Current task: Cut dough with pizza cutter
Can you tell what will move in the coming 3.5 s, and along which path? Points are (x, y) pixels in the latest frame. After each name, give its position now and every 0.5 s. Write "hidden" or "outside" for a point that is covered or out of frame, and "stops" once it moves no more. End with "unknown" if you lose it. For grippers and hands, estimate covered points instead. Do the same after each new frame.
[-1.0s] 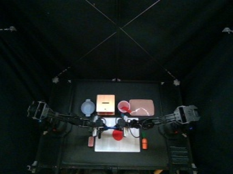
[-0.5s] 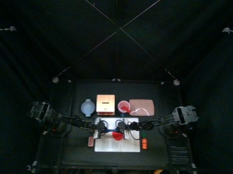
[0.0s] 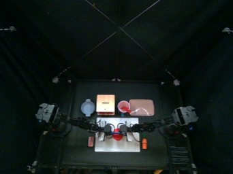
blue rolling pin: (115, 133) (117, 133) (118, 132) (119, 133) (121, 133) (124, 133) (126, 133) (130, 134)
robot's left gripper: (110, 134) (111, 134) (113, 134) (114, 134) (116, 135) (119, 135) (122, 136) (125, 136)
robot's right gripper: (120, 133) (122, 132) (123, 132) (124, 132) (126, 133) (129, 133) (132, 133) (135, 134)

